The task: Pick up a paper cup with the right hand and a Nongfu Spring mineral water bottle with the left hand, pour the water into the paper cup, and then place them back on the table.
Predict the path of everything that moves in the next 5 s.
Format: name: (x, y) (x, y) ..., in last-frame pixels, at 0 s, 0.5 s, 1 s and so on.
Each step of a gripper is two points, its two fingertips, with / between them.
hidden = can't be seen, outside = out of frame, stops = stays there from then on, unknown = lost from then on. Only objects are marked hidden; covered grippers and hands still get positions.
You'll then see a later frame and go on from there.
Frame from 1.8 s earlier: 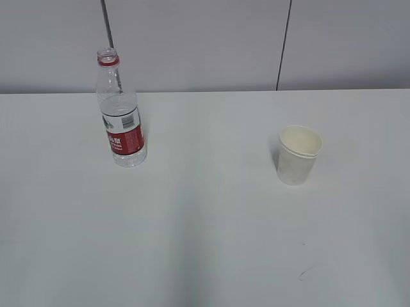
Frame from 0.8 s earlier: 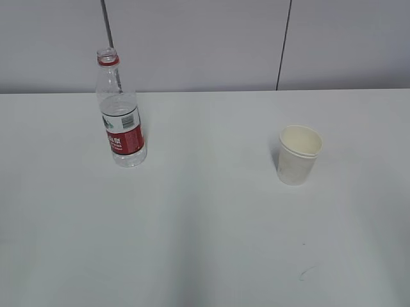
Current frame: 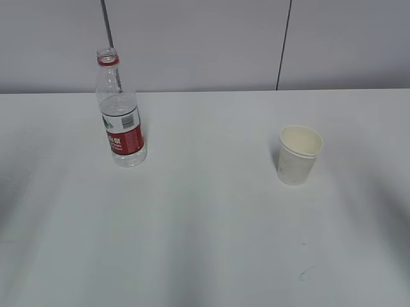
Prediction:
white paper cup: (299, 155) (299, 155) (299, 155) (299, 155) (299, 155) (299, 155) (298, 155) (296, 155) (295, 155) (292, 156) (286, 157)
robot's left gripper: outside outside outside outside outside outside outside outside outside (3, 100)/(36, 108) (58, 135)/(89, 146)
robot's right gripper: outside (398, 126)/outside (341, 162)/(376, 149) (334, 160)/(367, 154) (317, 188)/(345, 184) (308, 169)/(342, 165) (292, 169)/(323, 165) (278, 163)/(307, 158) (281, 161)/(302, 158) (279, 161)/(300, 157) (269, 167)/(288, 161)

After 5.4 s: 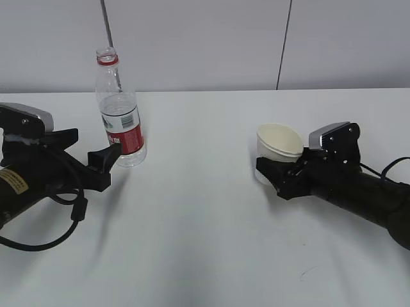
clear water bottle with red label: (120, 110) (120, 110) (120, 110) (120, 110) (120, 110) (120, 110) (123, 108) (127, 101) (128, 94) (126, 88) (123, 83)
white paper cup: (277, 154) (273, 164) (272, 165) (270, 167) (266, 170) (262, 173) (256, 173) (234, 169) (217, 161) (210, 155) (202, 151)
robot's left gripper: (84, 138)/(114, 148) (90, 139)/(119, 148) (97, 131)/(126, 140) (105, 126)/(133, 135) (120, 123)/(143, 130) (122, 124)/(141, 129) (124, 124)/(143, 129) (124, 106)/(143, 114) (122, 96)/(139, 112) (115, 80)/(129, 101) (112, 71)/(125, 95)
robot's right gripper: (261, 163)/(282, 153) (259, 165)/(280, 154) (258, 166)/(278, 155) (258, 166)/(278, 155) (256, 168)/(275, 157) (250, 176)/(267, 162) (246, 174)/(261, 161) (222, 170)/(235, 155) (208, 164)/(219, 149) (200, 157)/(209, 142) (192, 153)/(200, 139)

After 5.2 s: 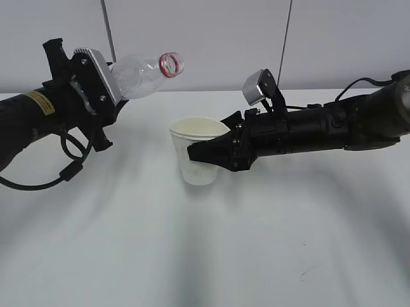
robot's left gripper: (112, 70)/(124, 95) (108, 68)/(117, 93) (107, 66)/(114, 91) (107, 57)/(113, 83) stops

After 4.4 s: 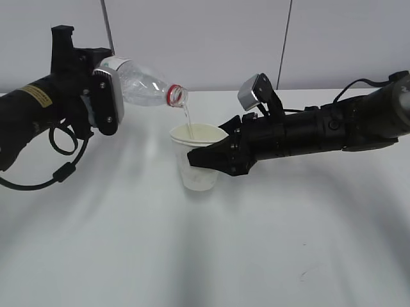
clear water bottle with red label: (124, 79) (125, 77) (123, 75) (111, 72) (99, 70) (92, 70) (94, 88) (95, 94) (97, 97) (98, 101) (99, 102)
white paper cup: (199, 156) (199, 156) (199, 155) (200, 152) (201, 149) (202, 146) (207, 141) (224, 131) (242, 120) (260, 109) (264, 111)
robot's left gripper: (109, 56)/(113, 81) (107, 56)/(113, 81) (107, 56)/(114, 81) (91, 61)/(109, 82) (89, 76)/(112, 89) (92, 92)/(115, 95) (95, 106)/(117, 107) (97, 118)/(118, 119) stops
robot's right gripper: (192, 157)/(199, 142) (192, 157)/(200, 143) (193, 158)/(201, 143) (194, 154)/(203, 140) (193, 150)/(203, 137) (195, 145)/(206, 133) (198, 142)/(210, 130) (207, 132)/(222, 123) (220, 115)/(237, 109) (245, 108)/(264, 102) (255, 113)/(274, 108)

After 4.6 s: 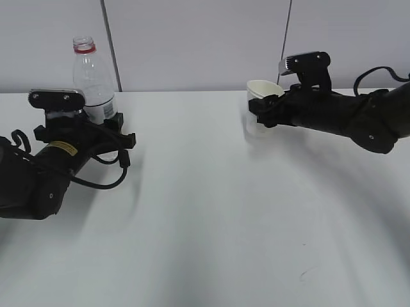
white paper cup: (264, 107) (264, 112) (264, 117) (264, 121) stops
robot's left gripper: (98, 116)/(119, 118) (98, 116)/(120, 118) (98, 116)/(120, 118) (100, 116)/(122, 118) (100, 116)/(122, 118) (100, 116)/(122, 118) (100, 117)/(122, 119) (100, 121)/(121, 123) (99, 120)/(122, 122) (97, 123)/(123, 126) (90, 127)/(117, 130)
robot's right gripper: (252, 106)/(271, 101) (254, 117)/(273, 112) (253, 120)/(271, 114) (251, 121)/(274, 113) (251, 124)/(274, 116) (254, 132)/(277, 124) (258, 137)/(281, 128) (259, 130)/(283, 121) (262, 136)/(286, 125) (283, 135)/(310, 124) (299, 122)/(329, 110)

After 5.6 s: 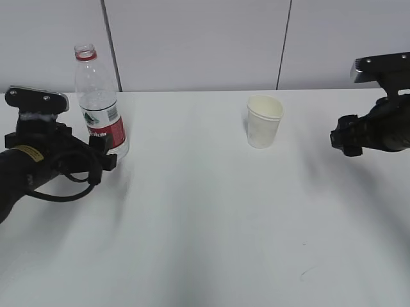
robot's left gripper: (78, 134)/(106, 140) (69, 193)/(98, 197) (8, 225)/(43, 230) outside/(33, 214) outside/(19, 187) outside outside stops
robot's right gripper: (334, 139)/(370, 133) (356, 183)/(397, 180) (346, 195)/(387, 194) (349, 197)/(391, 195) (356, 185)/(398, 183) outside outside outside stops

